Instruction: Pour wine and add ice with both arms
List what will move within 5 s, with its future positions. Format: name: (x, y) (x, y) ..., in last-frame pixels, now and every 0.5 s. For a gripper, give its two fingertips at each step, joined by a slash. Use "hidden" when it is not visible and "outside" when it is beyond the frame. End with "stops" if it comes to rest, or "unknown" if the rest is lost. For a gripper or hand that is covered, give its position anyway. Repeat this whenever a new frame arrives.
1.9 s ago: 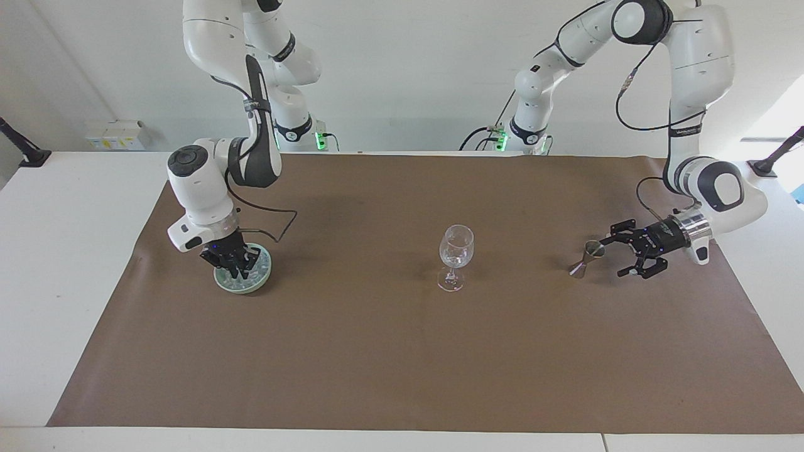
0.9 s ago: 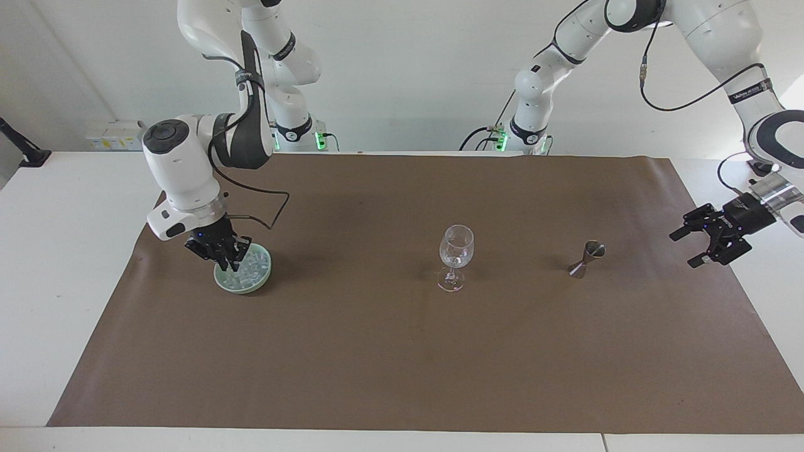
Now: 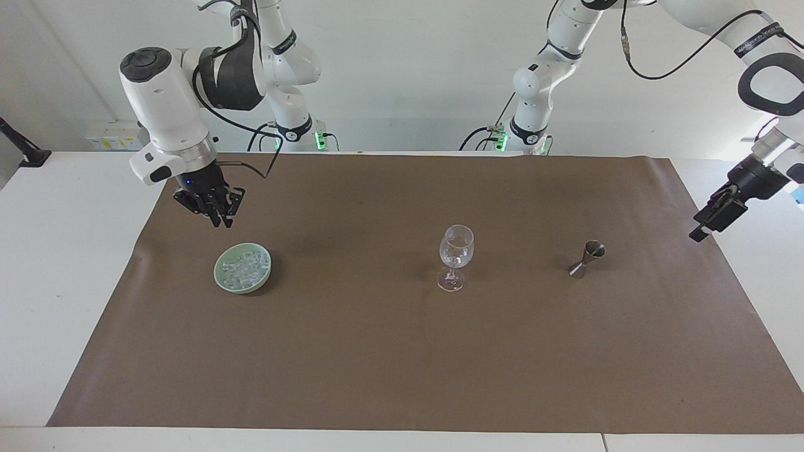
clear ice cube: (224, 221) (229, 218) (271, 220) (327, 218) (369, 218) (404, 232) (444, 241) (462, 241) stops
robot's left gripper: (696, 238)/(699, 221) (669, 223)/(689, 211) (643, 212)/(676, 205) (622, 198)/(660, 195) (622, 176)/(662, 174) (611, 171)/(652, 170) (614, 155)/(656, 154) (607, 156)/(647, 155) stops
robot's right gripper: (219, 224)/(228, 225) (224, 222)/(233, 223) (267, 224)/(276, 225) (325, 223)/(334, 222) (363, 225)/(372, 224) (396, 240)/(405, 239) (442, 251)/(451, 249) (461, 246)/(470, 244) (461, 245)/(470, 244) (459, 241)/(468, 240) (458, 239)/(466, 237)

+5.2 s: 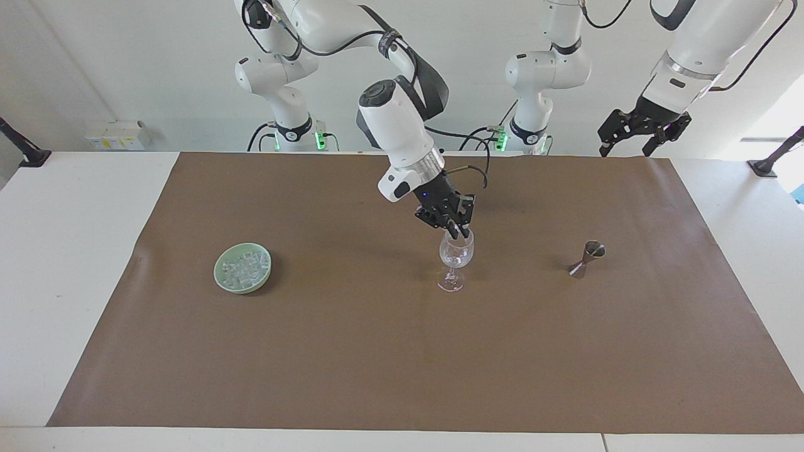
clear ice cube: (460, 234) (459, 235) (459, 234) (457, 253) stops
robot's left gripper: (605, 154)/(645, 153) (607, 158)/(647, 156) (610, 159)/(651, 158) (616, 163)/(657, 162) (604, 175)/(644, 174) (608, 168)/(649, 167) stops
robot's right gripper: (457, 237)/(466, 236) (455, 237)/(467, 236) (455, 236)/(468, 234) (440, 236)/(454, 235) (367, 241)/(404, 244) (300, 236)/(335, 246) (255, 216)/(290, 228) (235, 190)/(271, 204) (222, 179)/(259, 190) (222, 187)/(259, 198) (222, 187)/(261, 196)

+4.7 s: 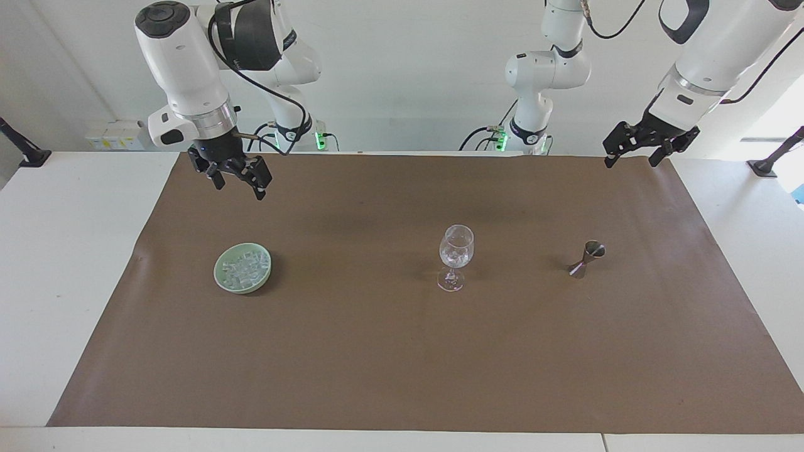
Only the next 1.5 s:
robot's right gripper: (222, 187)/(260, 197) (220, 187)/(260, 194) (214, 172)/(257, 176) (214, 172)/(257, 177)

